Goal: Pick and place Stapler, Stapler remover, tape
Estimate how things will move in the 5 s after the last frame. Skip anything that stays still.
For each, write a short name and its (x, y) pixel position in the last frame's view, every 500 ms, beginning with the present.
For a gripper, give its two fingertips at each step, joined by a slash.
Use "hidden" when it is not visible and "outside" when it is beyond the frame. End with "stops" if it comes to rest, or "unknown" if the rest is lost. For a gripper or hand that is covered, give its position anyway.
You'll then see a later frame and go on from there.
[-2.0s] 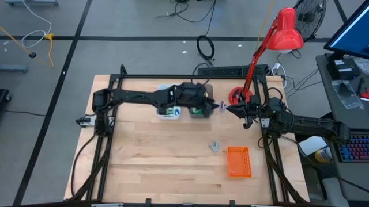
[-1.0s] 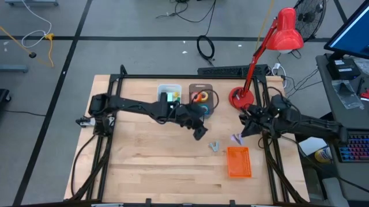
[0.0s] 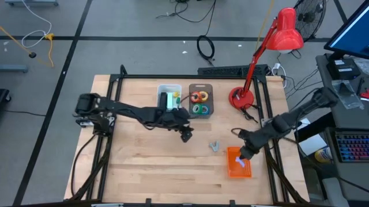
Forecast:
robot's left gripper: (190, 123)/(194, 129) (185, 125)/(187, 133) (184, 125)/(187, 133) (185, 125)/(187, 133) (186, 125)/(188, 133) (192, 123)/(195, 131) (192, 121)/(195, 128) (184, 121)/(186, 128) (168, 122)/(170, 129) stops
robot's right gripper: (241, 159)/(241, 159) (238, 159)/(238, 159) (240, 157)/(240, 157) (238, 158)/(241, 158) (231, 154)/(231, 154) (232, 134)/(232, 134) (223, 141)/(224, 140) (218, 142)/(220, 140) stops

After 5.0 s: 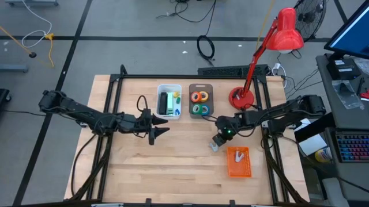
gray-blue staple remover: (214, 147) (214, 146) (214, 146) (214, 146) (214, 146) (215, 146) (234, 158) (241, 164) (238, 165) (236, 166) (235, 166)
robot's right gripper: (217, 143)/(219, 142) (217, 143)/(219, 142) (218, 144)/(220, 143) (218, 143)/(220, 142) (218, 141)/(218, 141) (215, 141)/(215, 141) (238, 157)/(238, 157) (243, 160)/(243, 160) (241, 161)/(241, 161) (239, 162)/(240, 162) (238, 164)/(241, 163)

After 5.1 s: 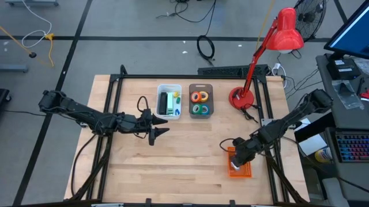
robot's left gripper: (168, 122)/(170, 129) (168, 122)/(170, 129) (169, 124)/(170, 132) (159, 117)/(158, 126) (147, 112)/(147, 121) (147, 115)/(147, 123) (144, 114)/(144, 123) (145, 116)/(145, 125) (145, 115)/(146, 124) (144, 114)/(145, 122) (140, 116)/(140, 125)
robot's right gripper: (238, 165)/(241, 164) (237, 159)/(238, 158) (228, 141)/(228, 141) (234, 131)/(234, 131) (240, 128)/(240, 127) (236, 134)/(235, 133) (243, 125)/(243, 124) (236, 139)/(235, 138) (233, 132)/(233, 131) (232, 127)/(232, 127) (232, 127)/(232, 126)

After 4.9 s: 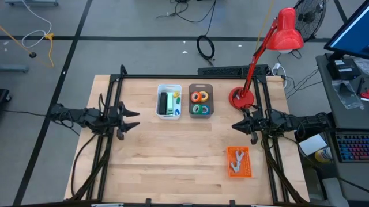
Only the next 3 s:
robot's left gripper: (140, 114)/(140, 123) (142, 121)/(141, 130) stops

